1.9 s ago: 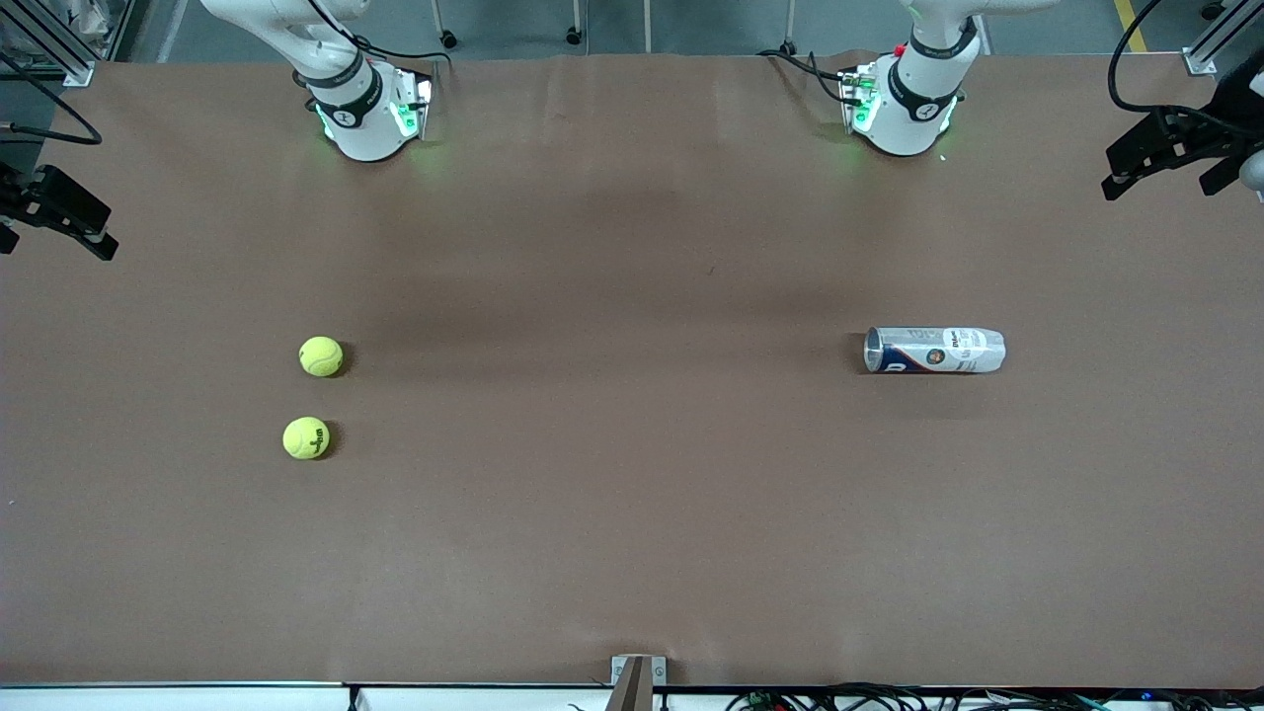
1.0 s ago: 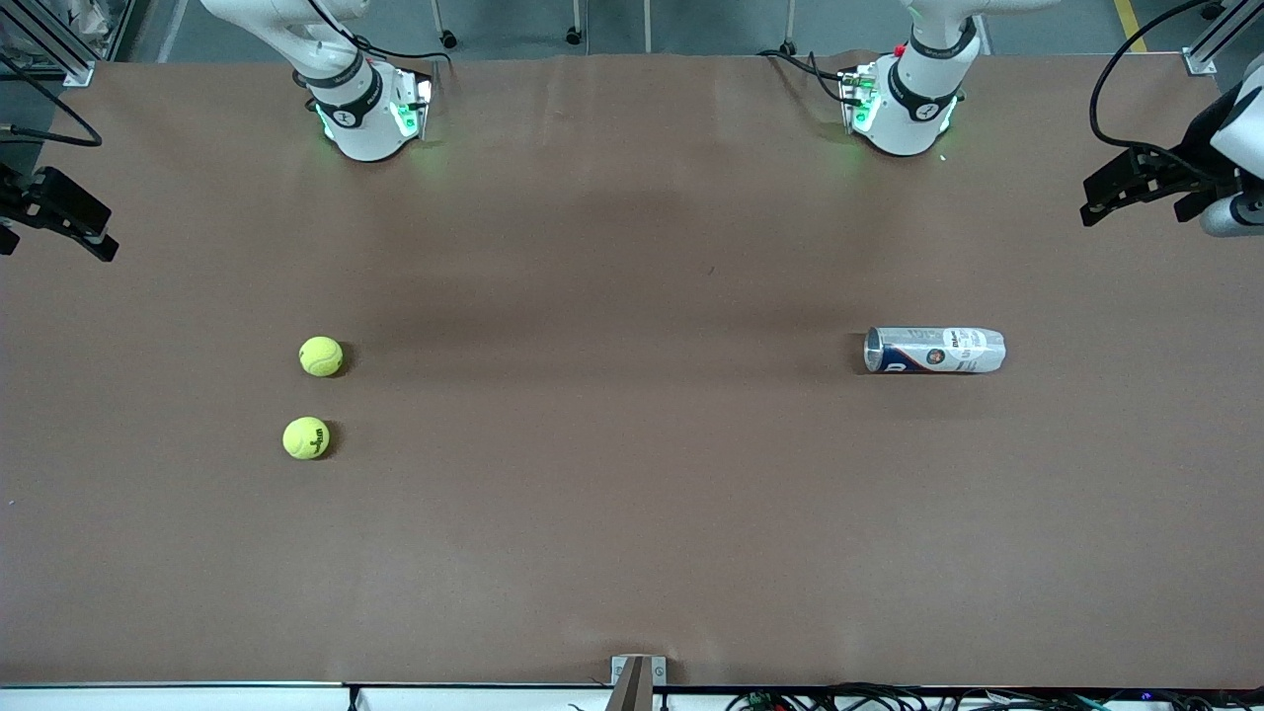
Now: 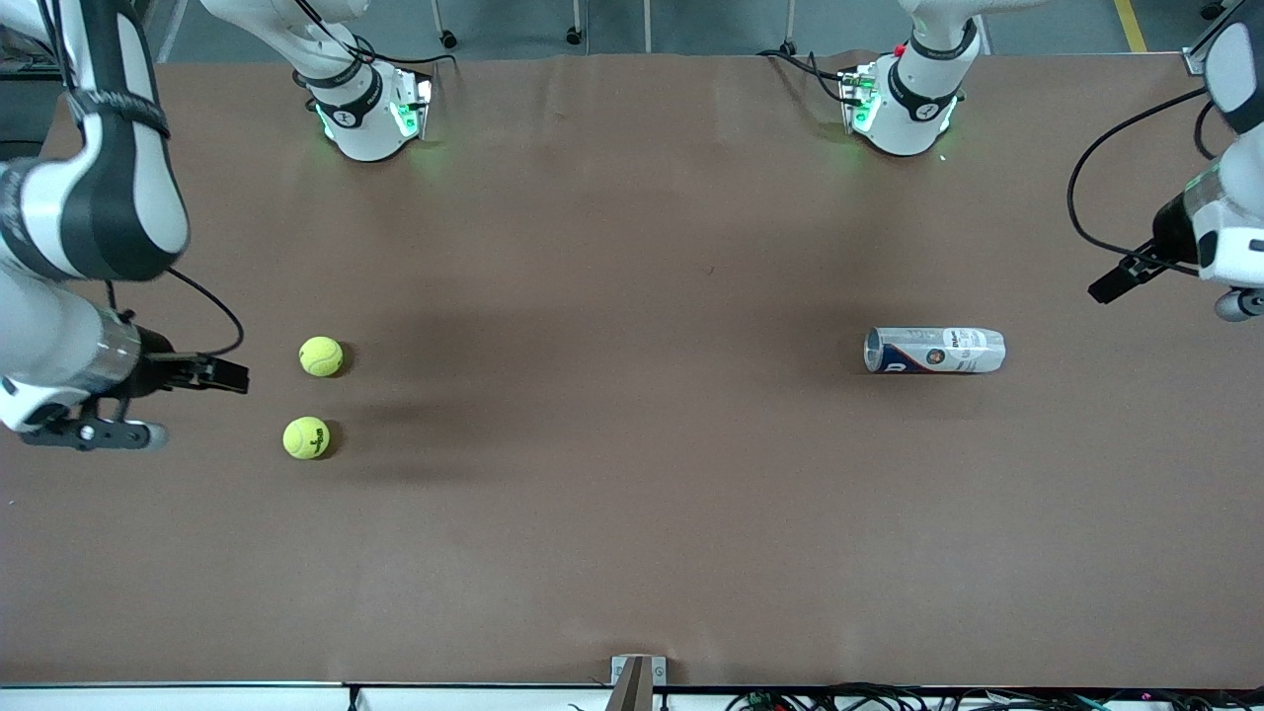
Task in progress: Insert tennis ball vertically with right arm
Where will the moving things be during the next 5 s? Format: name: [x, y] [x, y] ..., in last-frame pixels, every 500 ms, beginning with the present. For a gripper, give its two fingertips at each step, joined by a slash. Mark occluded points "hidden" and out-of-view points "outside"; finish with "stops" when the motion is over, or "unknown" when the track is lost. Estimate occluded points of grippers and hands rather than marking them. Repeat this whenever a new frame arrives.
yellow tennis ball: [306, 438] [306, 438] [306, 438] [306, 438] [306, 438] [306, 438] [306, 438] [305, 437] [306, 436] [315, 419] [351, 387]
clear labelled tennis ball can: [934, 350] [934, 350] [934, 350] [934, 350] [936, 351] [937, 355] [938, 356] [939, 358] [918, 372] [827, 377] [720, 376]
robot's left gripper: [1097, 297]/[1154, 256] [1044, 330]/[1072, 279] [977, 377]/[983, 325] [958, 382]/[962, 331] [942, 380]/[945, 331] [936, 379]/[940, 331] [935, 379]/[940, 331] [938, 377]/[941, 341] [931, 394]/[932, 359] [839, 402]/[840, 365] [709, 392]/[714, 355]
robot's right gripper: [176, 384]/[244, 387] [234, 400]/[294, 402] [245, 416]/[301, 416] [261, 428]/[314, 428] [269, 433]/[322, 432] [270, 439]/[323, 439] [274, 440]/[326, 440] [281, 442]/[322, 442] [285, 443]/[320, 443] [291, 435]/[329, 432] [316, 390]/[357, 386]

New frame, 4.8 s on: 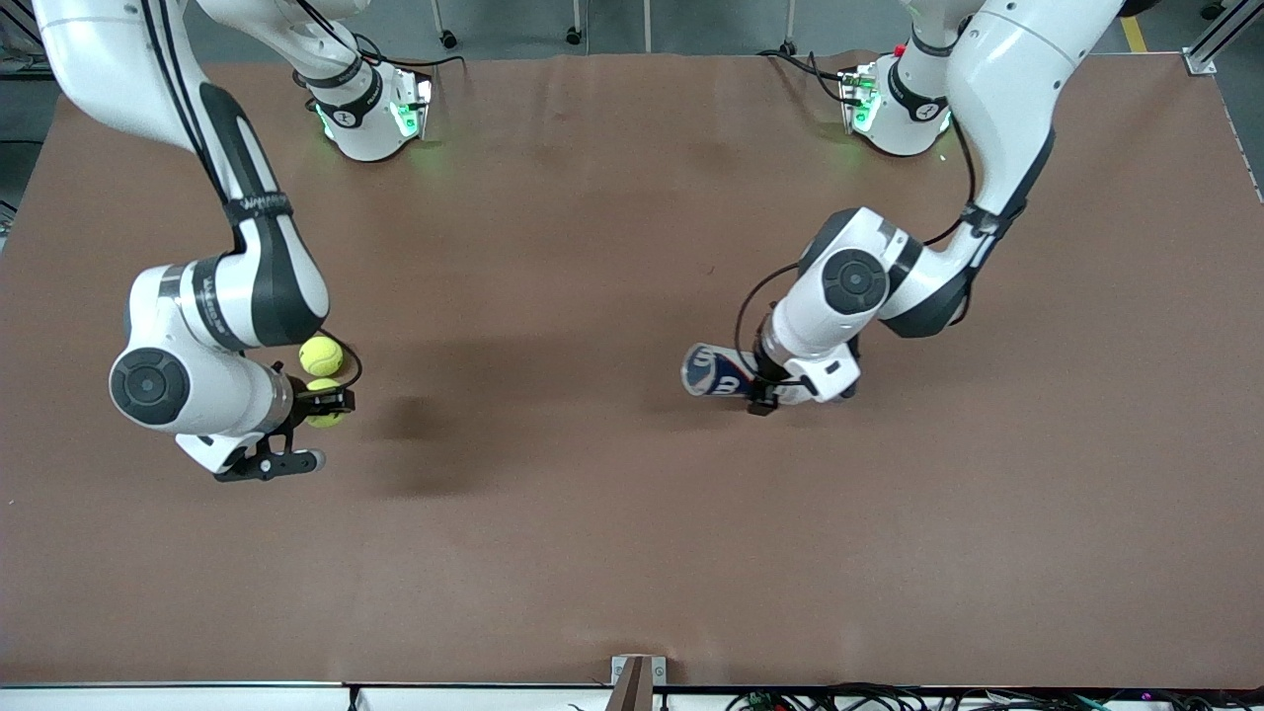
yellow tennis ball: [324, 403] [407, 352] [461, 325] [497, 329] [524, 338] [531, 345] [529, 357] [530, 359] [536, 359] [542, 360] [545, 364]
clear labelled tennis ball can: [749, 377] [660, 372] [600, 371] [587, 383] [578, 386] [560, 378] [554, 374] stops
robot's left gripper: [747, 398]/[751, 361] [645, 397]/[649, 360] [598, 395]/[601, 360] [585, 409]/[584, 372] [576, 413]/[572, 376] [556, 404]/[551, 368] [550, 400]/[545, 365] stops
robot's right gripper: [305, 409]/[345, 404] [383, 348]/[426, 350] [436, 331]/[477, 336] [477, 329]/[518, 338] [516, 337]/[556, 346] [513, 344]/[553, 354] [512, 354]/[552, 364] [512, 356]/[552, 367] [499, 353]/[558, 369] [369, 372]/[432, 382] [220, 357]/[279, 360]

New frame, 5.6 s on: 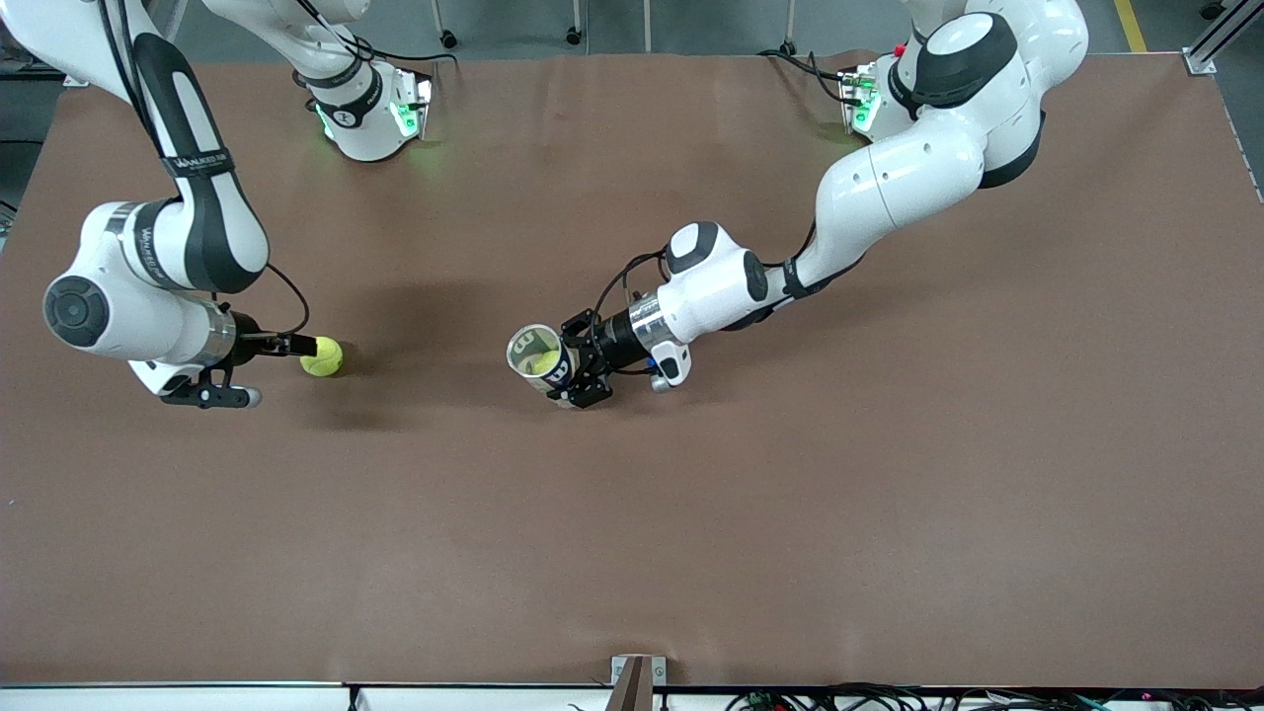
yellow tennis ball: [320, 355] [320, 355] [320, 355] [320, 355] [319, 355] [309, 346] [335, 333] [419, 328] [464, 338] [509, 348] [544, 357]
robot's right gripper: [259, 347]/[312, 349] [261, 354]/[313, 356] [276, 358]/[327, 360] [284, 359]/[334, 360] [299, 360]/[332, 361] [305, 355]/[338, 354] [285, 342]/[326, 340] [421, 329]/[464, 334] [492, 348]/[533, 355] [506, 347]/[546, 353] [516, 346]/[556, 352]

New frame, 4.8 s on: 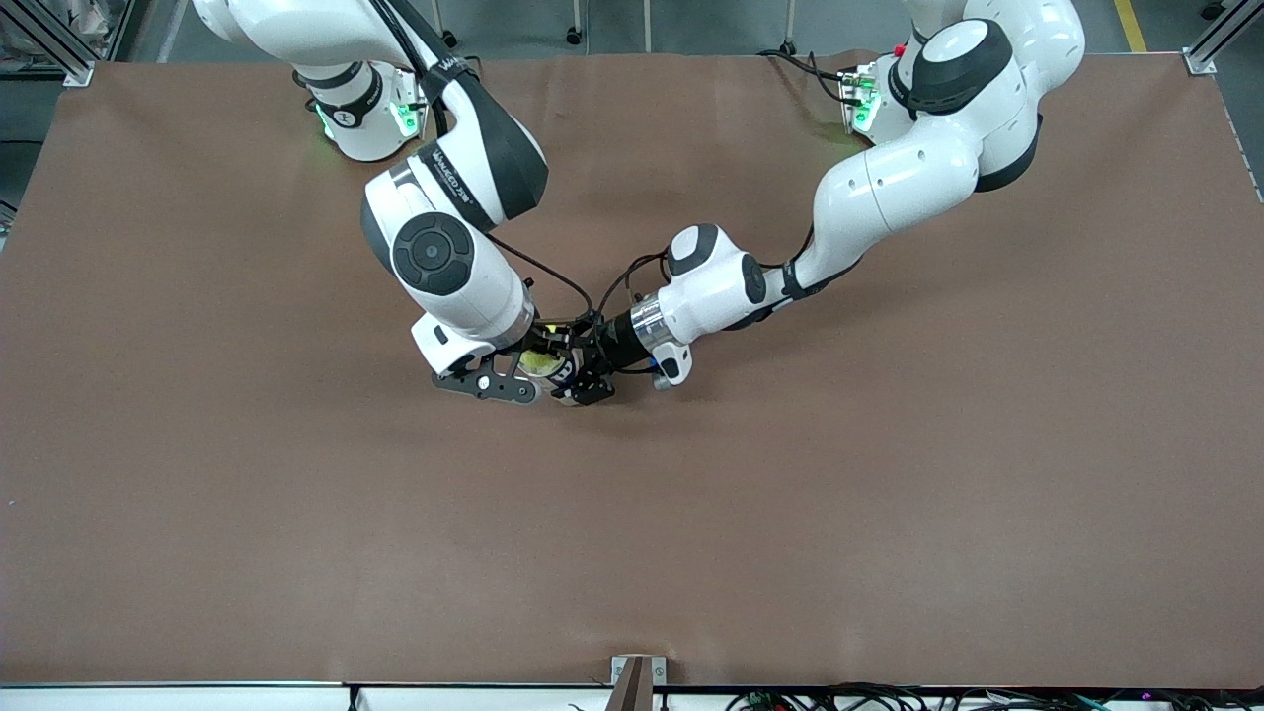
yellow tennis ball: [539, 355] [555, 361] [572, 367] [585, 363] stops
clear labelled tennis ball can: [555, 369] [565, 368] [574, 367] [587, 363] stops
robot's left gripper: [552, 395]/[548, 358] [554, 395]/[550, 357] [568, 395]/[563, 357] [583, 391]/[579, 353] [584, 390]/[580, 349] [589, 390]/[586, 342] [594, 384]/[591, 336] [605, 391]/[601, 343] [619, 400]/[615, 352] [661, 400]/[664, 354] [749, 428]/[765, 383]
robot's right gripper: [516, 346]/[556, 352] [502, 346]/[562, 356] [445, 302]/[510, 315] [299, 234]/[370, 246] [157, 234]/[231, 240] [82, 262]/[157, 270] [61, 279]/[138, 287] [32, 277]/[112, 286] [17, 276]/[98, 285] stops

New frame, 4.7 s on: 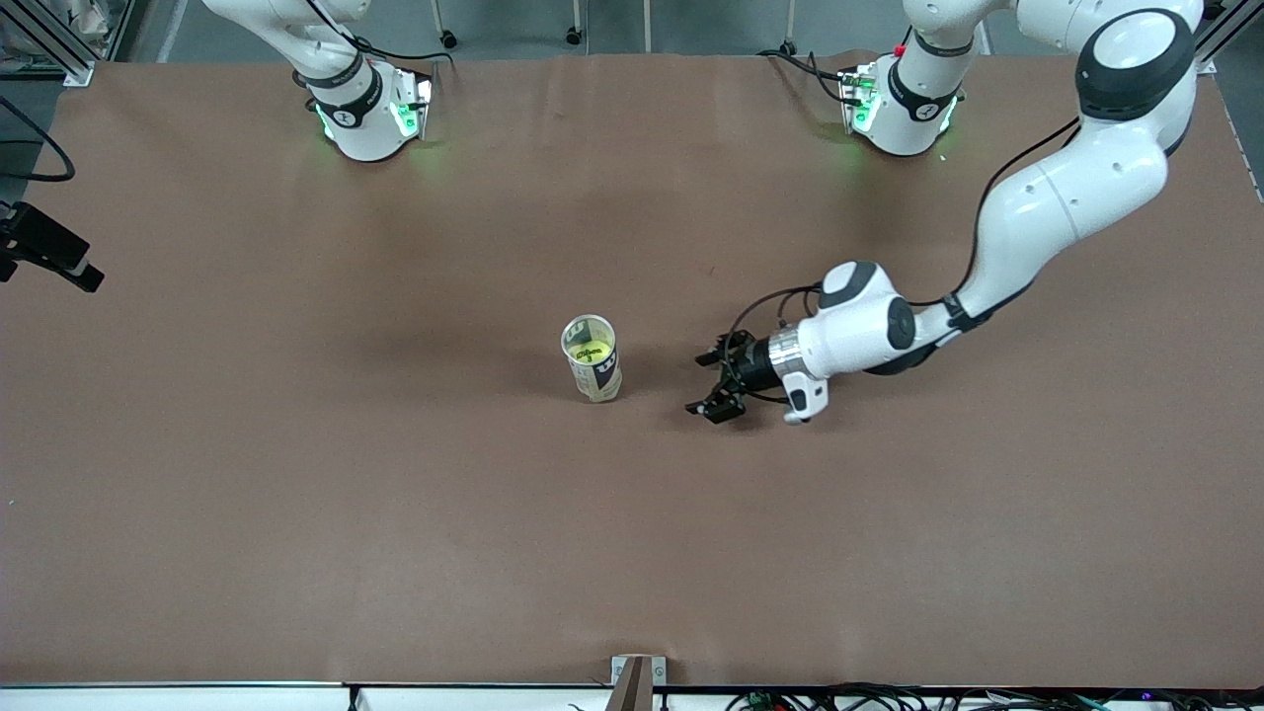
robot's left gripper: [687, 408]/[695, 364] [816, 437]/[839, 394] [897, 434]/[939, 404] [967, 388]/[1031, 361] [1027, 376]/[1103, 358] [1088, 337]/[1168, 336] [1131, 301]/[1219, 301] [1161, 255]/[1255, 255] [1135, 231]/[1229, 229] [1118, 191]/[1211, 189] [1112, 184]/[1203, 183]

